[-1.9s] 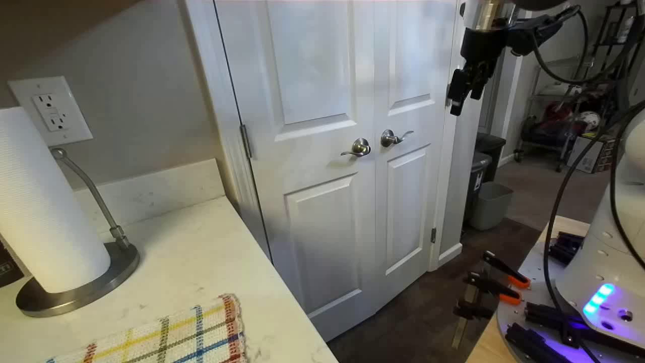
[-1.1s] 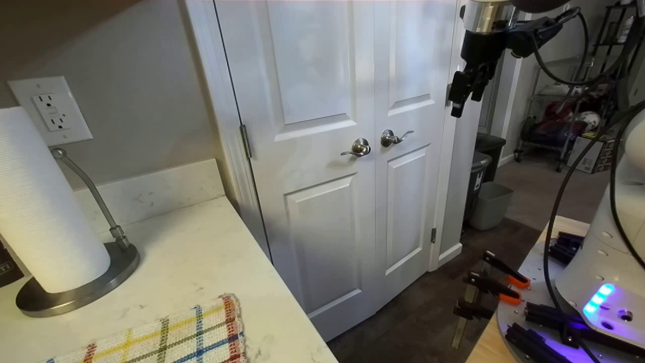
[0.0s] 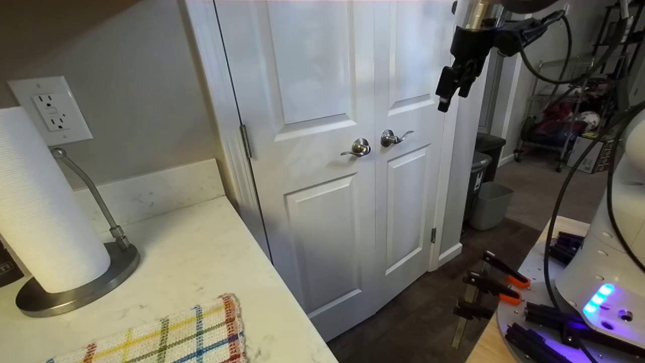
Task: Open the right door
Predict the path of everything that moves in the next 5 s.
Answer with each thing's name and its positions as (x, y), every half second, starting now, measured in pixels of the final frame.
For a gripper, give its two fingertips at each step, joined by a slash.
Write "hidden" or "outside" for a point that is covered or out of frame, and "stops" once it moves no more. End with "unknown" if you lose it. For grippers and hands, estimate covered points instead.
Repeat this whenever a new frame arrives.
gripper: (462, 96)/(443, 110) (448, 97)/(429, 108) (446, 95)/(428, 106) (446, 95)/(429, 105) (446, 95)/(428, 105) (446, 95)/(428, 105) (446, 95)/(428, 105) (437, 99)/(416, 110) (426, 97)/(400, 105) (414, 101)/(385, 108) (421, 108)/(391, 113)

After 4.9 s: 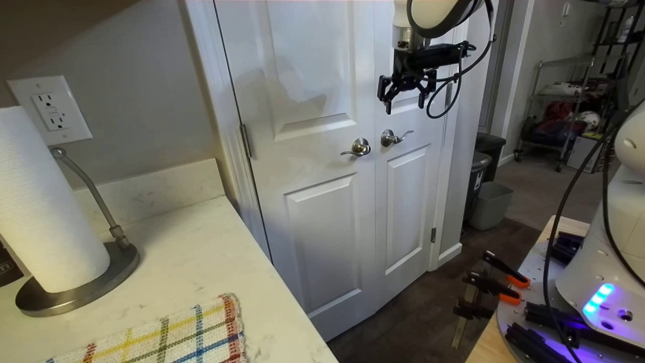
gripper: (420, 107)/(390, 113) (430, 114)/(399, 116) (432, 115)/(402, 118) (431, 117)/(402, 119) (430, 126)/(402, 127) (427, 130)/(403, 127) (428, 130)/(405, 126) (424, 134)/(403, 129) (425, 139)/(404, 135) (429, 143)/(409, 138) (436, 144)/(415, 139)

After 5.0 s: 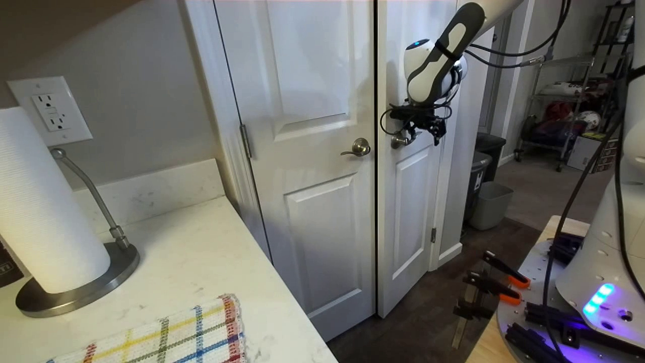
gripper: (436, 144)/(415, 139) (445, 145)/(422, 140) (452, 139)/(428, 135) (454, 108)/(430, 102) (455, 107)/(430, 101) (448, 111)/(424, 105) (442, 126)/(418, 121) (444, 134)/(419, 128) (443, 139)/(418, 133) (440, 141)/(416, 135) (444, 147)/(420, 141)

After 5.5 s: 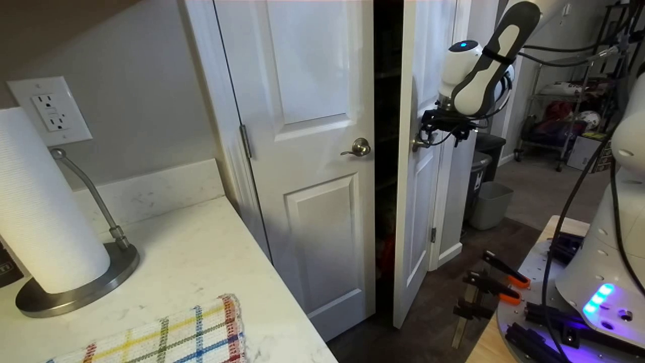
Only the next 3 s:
white panelled door with lever handle: (423, 145) (429, 146) (435, 147) (440, 148) (445, 149) stops
gripper: (455, 145)/(431, 140) (469, 144)/(444, 138) (477, 143)/(452, 138) (484, 140)/(458, 136) (523, 123)/(495, 120) (525, 117)/(496, 115) (527, 111)/(498, 109)

